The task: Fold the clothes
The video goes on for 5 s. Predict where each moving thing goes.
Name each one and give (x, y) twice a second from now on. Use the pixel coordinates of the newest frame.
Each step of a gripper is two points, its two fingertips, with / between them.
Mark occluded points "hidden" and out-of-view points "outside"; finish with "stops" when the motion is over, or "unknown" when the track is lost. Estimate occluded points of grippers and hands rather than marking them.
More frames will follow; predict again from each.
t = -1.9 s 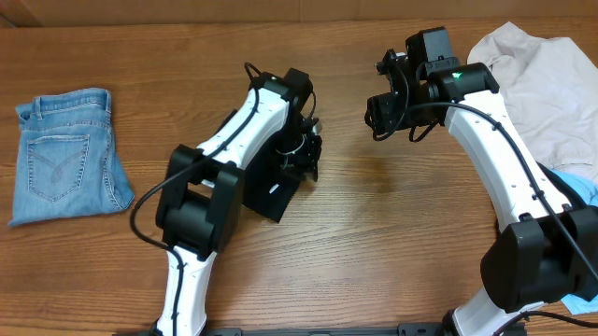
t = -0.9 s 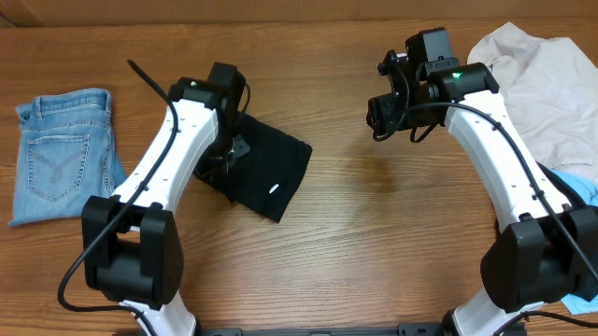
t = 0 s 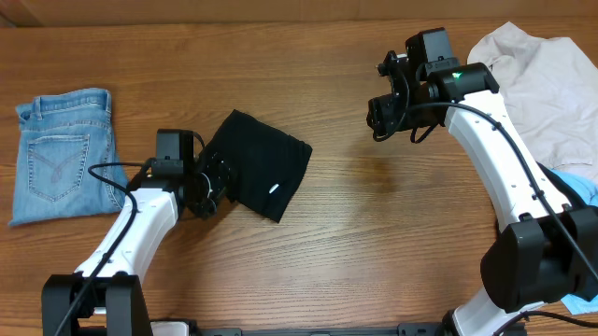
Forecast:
folded black garment: (259, 164) (259, 164) (262, 158) (237, 149) (178, 142) (108, 133) (74, 127) (71, 138) (73, 141) (74, 141) (78, 139)
robot's left gripper: (219, 198)/(238, 172) (223, 206)/(239, 177) (240, 179)/(248, 162) (225, 164)/(226, 163) (154, 141)/(155, 140) (72, 146)/(74, 145) (44, 132)/(47, 131) (22, 156)/(45, 140) (10, 125)/(36, 106) (57, 141)/(76, 123) (93, 155)/(105, 139)

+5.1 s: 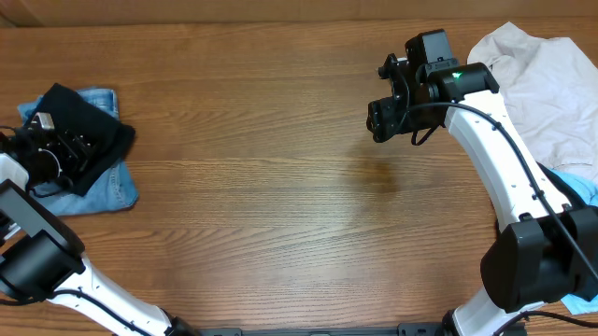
folded blue jeans: (73, 155) (85, 152) stops
robot's left gripper: (96, 153)/(107, 137) (86, 118)/(101, 105) (24, 131)/(50, 108) (38, 170)/(57, 145) (39, 177)/(55, 150) outside/(11, 127) (113, 86)/(155, 73) (177, 124)/(224, 119) (161, 136)/(214, 134) (165, 179)/(216, 176) (172, 192)/(221, 188)
robot's right gripper: (370, 126)/(399, 119) (370, 126)/(399, 119) (370, 127)/(399, 119) (370, 127)/(399, 120) (371, 129)/(400, 122) (369, 127)/(400, 120) (356, 110)/(396, 100) (359, 108)/(400, 100) (395, 107)/(444, 101) (405, 180)/(453, 174) (400, 193)/(446, 189)

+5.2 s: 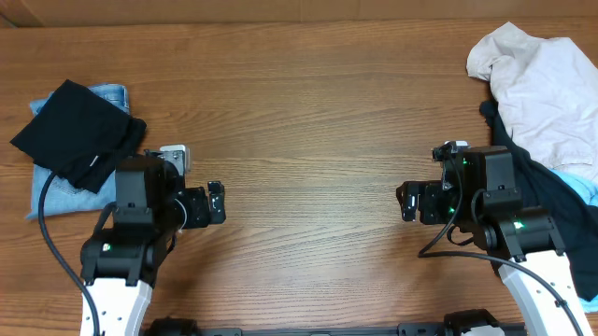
robot's left gripper: (174, 194)/(222, 189) (180, 200)/(226, 194) (184, 206)/(229, 200) (185, 207)/(229, 201) (185, 207)/(229, 201) (180, 207)/(225, 202) (174, 210)/(221, 207) (163, 188)/(214, 191) (164, 196)/(214, 198) stops
robot's right gripper: (399, 194)/(444, 190) (413, 193)/(462, 184) (423, 189)/(475, 179) (421, 192)/(471, 185) stops

